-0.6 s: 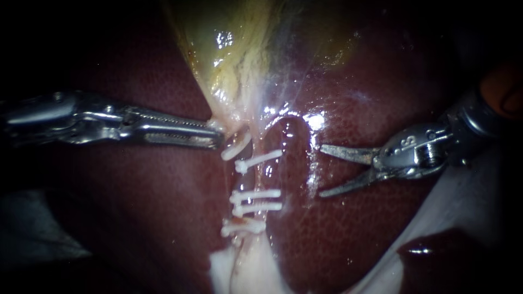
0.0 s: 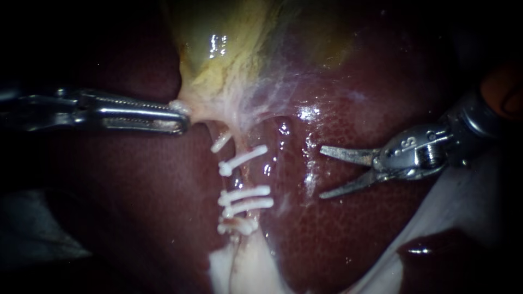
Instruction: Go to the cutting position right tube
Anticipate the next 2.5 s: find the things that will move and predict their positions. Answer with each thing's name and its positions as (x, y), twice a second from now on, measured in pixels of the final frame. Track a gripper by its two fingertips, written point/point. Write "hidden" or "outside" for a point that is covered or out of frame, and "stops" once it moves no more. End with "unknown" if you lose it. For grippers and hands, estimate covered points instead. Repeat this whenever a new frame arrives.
right gripper: (320, 149)/(320, 196) (281, 160)/(275, 204) (256, 165)/(252, 202) (237, 171)/(237, 204) (217, 175)/(222, 206) (193, 171)/(202, 201)

